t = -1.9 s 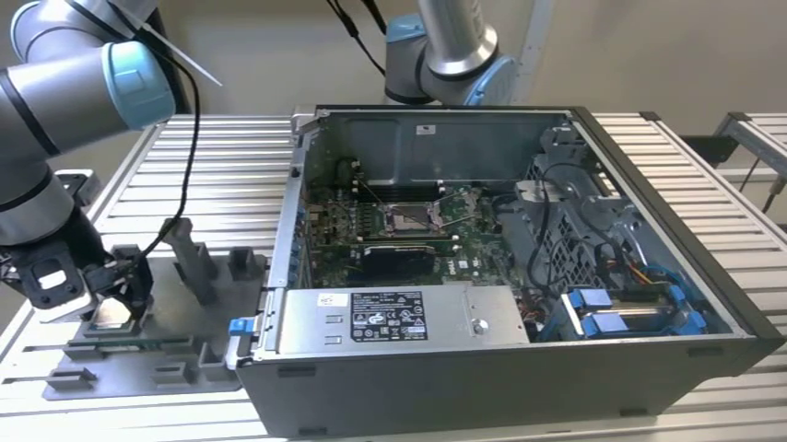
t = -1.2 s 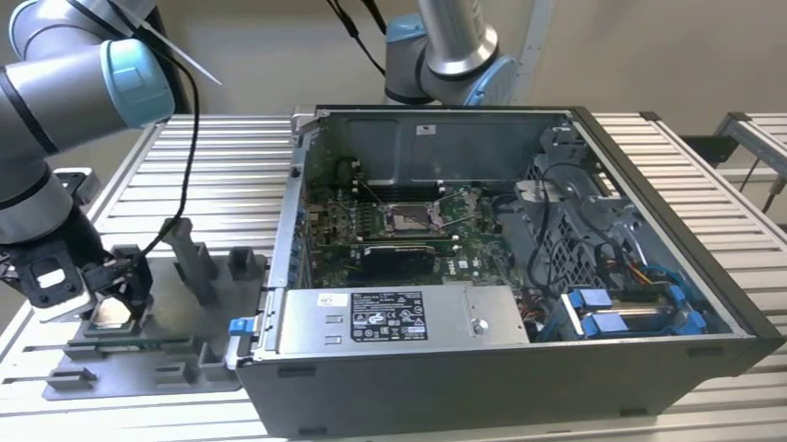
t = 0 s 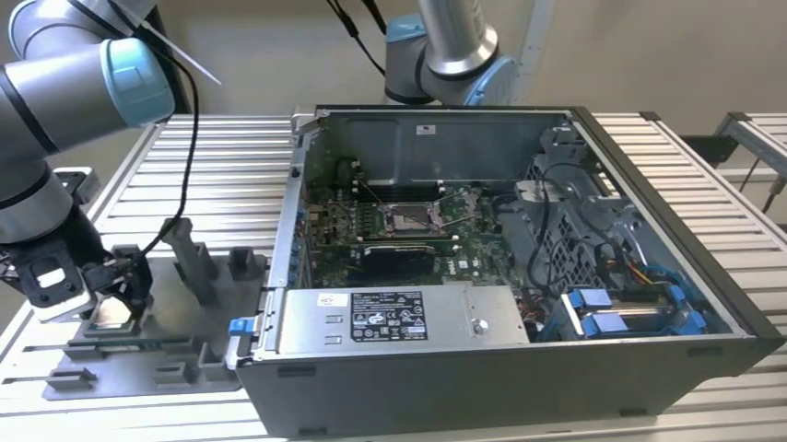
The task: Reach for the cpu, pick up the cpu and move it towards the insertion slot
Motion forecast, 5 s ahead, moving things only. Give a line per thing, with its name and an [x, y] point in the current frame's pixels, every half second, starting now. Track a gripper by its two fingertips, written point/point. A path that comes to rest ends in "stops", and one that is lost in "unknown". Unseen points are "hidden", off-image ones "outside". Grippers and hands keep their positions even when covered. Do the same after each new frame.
square silver CPU: [112, 313] [112, 313] [112, 313] [112, 313] [112, 313] [109, 310] [103, 304] [97, 297] [88, 287] [77, 275] [67, 263]
gripper: [145, 309]/[72, 312] [145, 309]/[73, 313] [145, 309]/[73, 313] [145, 309]/[73, 313] [114, 316]/[114, 316] [114, 316]/[114, 316] [108, 309]/[108, 309] [100, 300]/[100, 300] [91, 289]/[91, 289] [82, 277]/[82, 277] [72, 265]/[72, 265]

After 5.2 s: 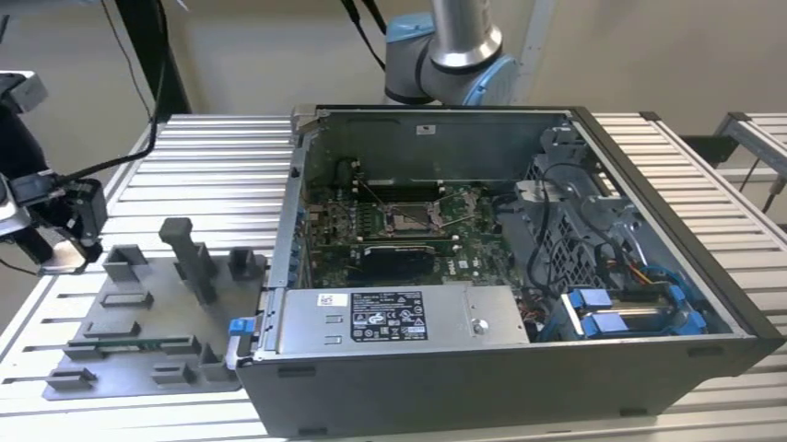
square silver CPU: [63, 258] [50, 243] [37, 226] [29, 217] [25, 212] [26, 212] [31, 212] [46, 212] [65, 211] [82, 209] [96, 208]
gripper: [68, 259]/[68, 259] [56, 245]/[56, 245] [45, 230]/[45, 230] [37, 219]/[37, 219] [34, 215]/[34, 215] [34, 214]/[34, 214] [41, 214]/[41, 214] [55, 214]/[55, 214] [74, 213]/[74, 213] [88, 213]/[88, 213] [102, 213]/[102, 213]

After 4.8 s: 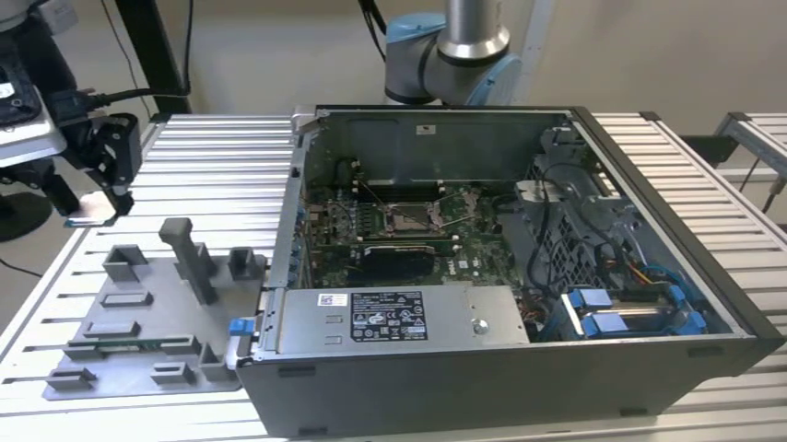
square silver CPU: [91, 209] [104, 208] [120, 207] [139, 206] [159, 206] [174, 205] [194, 204] [205, 203] [212, 202] [217, 200] [225, 198]
gripper: [98, 213]/[98, 213] [108, 212]/[108, 212] [124, 212]/[124, 212] [145, 211]/[145, 211] [164, 211]/[164, 211] [182, 210]/[182, 210] [199, 210]/[199, 210] [212, 209]/[212, 209] [214, 207]/[214, 207] [220, 205]/[220, 205] [227, 203]/[227, 203]

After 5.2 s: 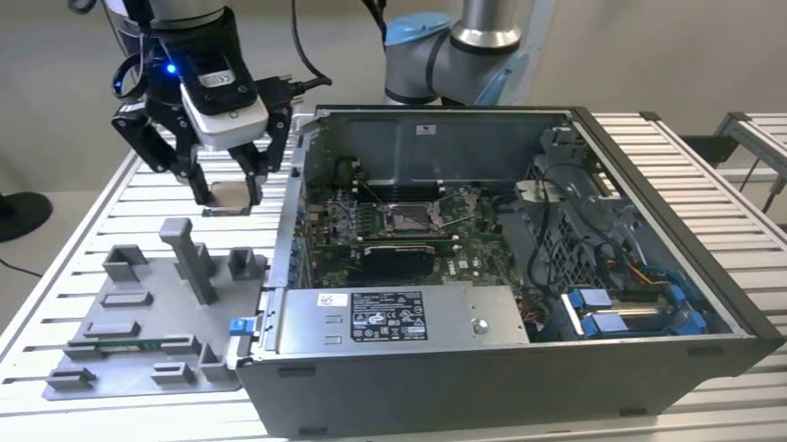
square silver CPU: [229, 198] [249, 197] [269, 196] [288, 196] [304, 195] [317, 196] [329, 196] [342, 196] [350, 197] [356, 197] [360, 198]
gripper: [232, 203]/[232, 203] [248, 202]/[248, 202] [271, 201]/[271, 201] [291, 201]/[291, 201] [307, 201]/[307, 201] [322, 201]/[322, 201] [334, 202]/[334, 202] [344, 202]/[344, 202] [352, 203]/[352, 203] [358, 204]/[358, 204] [361, 204]/[361, 204]

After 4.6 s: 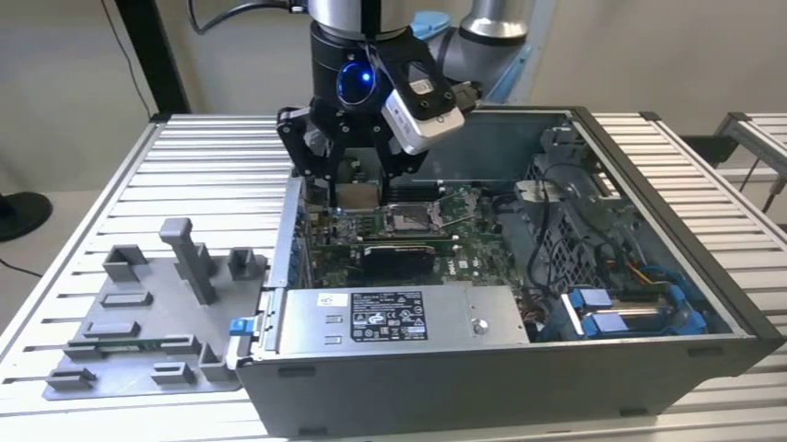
square silver CPU: [357, 198] [361, 198] [374, 198] [394, 197] [415, 197] [428, 195] [439, 194] [438, 191] [437, 188] [436, 184] [434, 181]
gripper: [358, 204]/[358, 204] [362, 204]/[362, 204] [374, 204]/[374, 204] [394, 203]/[394, 203] [414, 203]/[414, 203] [429, 202]/[429, 202] [437, 201]/[437, 201] [438, 201]/[438, 201] [437, 198]/[437, 198] [435, 192]/[435, 192] [433, 187]/[433, 187]

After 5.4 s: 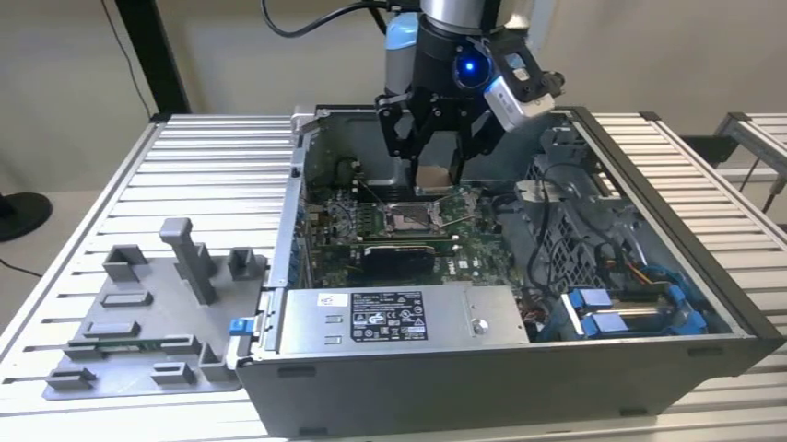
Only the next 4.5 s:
square silver CPU: [433, 178] [431, 176] [430, 176] [428, 174] [427, 172] [424, 167] [424, 162] [424, 158] [423, 153] [423, 148]
gripper: [431, 183]/[431, 183] [430, 181]/[430, 181] [429, 181]/[429, 181] [428, 180]/[428, 180] [425, 176]/[425, 176] [423, 171]/[423, 171] [421, 164]/[421, 164] [421, 160]/[421, 160] stops

